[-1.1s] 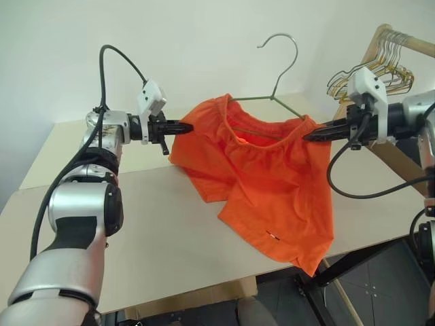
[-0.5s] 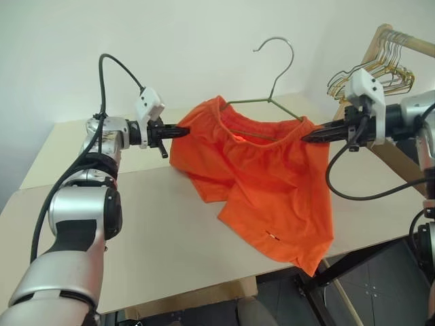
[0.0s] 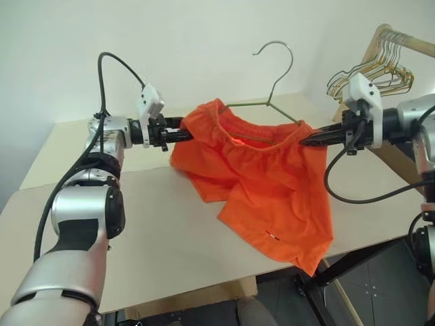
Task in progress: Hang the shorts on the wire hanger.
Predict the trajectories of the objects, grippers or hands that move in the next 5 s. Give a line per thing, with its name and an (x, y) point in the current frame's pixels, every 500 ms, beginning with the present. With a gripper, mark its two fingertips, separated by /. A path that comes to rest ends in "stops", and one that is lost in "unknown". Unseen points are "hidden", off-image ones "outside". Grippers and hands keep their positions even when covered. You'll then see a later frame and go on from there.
orange shorts: (260, 181) (258, 180) (254, 191) (252, 195) (251, 196) (250, 196) (249, 196) (249, 196) (277, 190) (345, 178) (386, 170)
green wire hanger: (262, 109) (262, 107) (246, 126) (243, 134) (243, 135) (240, 137) (239, 137) (238, 137) (290, 124) (408, 123) hidden
left gripper: (190, 120)/(194, 137) (170, 69)/(175, 81) (207, 111)/(207, 125) (195, 104)/(197, 132) (194, 131)/(192, 158) (196, 147)/(198, 153) (195, 148)/(196, 153) (197, 133)/(200, 159) (171, 83)/(176, 114) (168, 77)/(169, 104) (177, 91)/(184, 115)
right gripper: (299, 143)/(302, 140) (296, 140)/(299, 137) (284, 150)/(287, 147) (282, 156)/(285, 153) (281, 157)/(284, 154) (279, 158)/(282, 155) (277, 158)/(280, 156) (277, 158)/(279, 156) (323, 156)/(326, 153) outside outside

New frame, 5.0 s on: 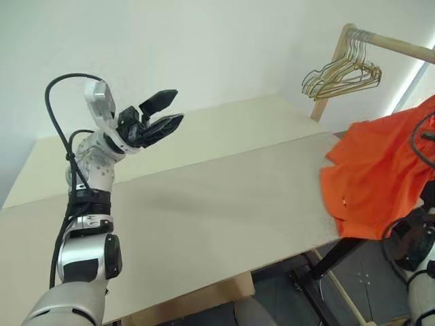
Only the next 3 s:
orange shorts: (386, 170) (390, 167) (391, 176) (393, 182) (396, 187) (397, 192) (396, 196)
left gripper: (177, 91)/(184, 115) (183, 102)/(192, 126) (186, 106)/(195, 131) (186, 106)/(195, 131) (185, 106)/(195, 131) (167, 113)/(178, 137) (141, 124)/(154, 147)

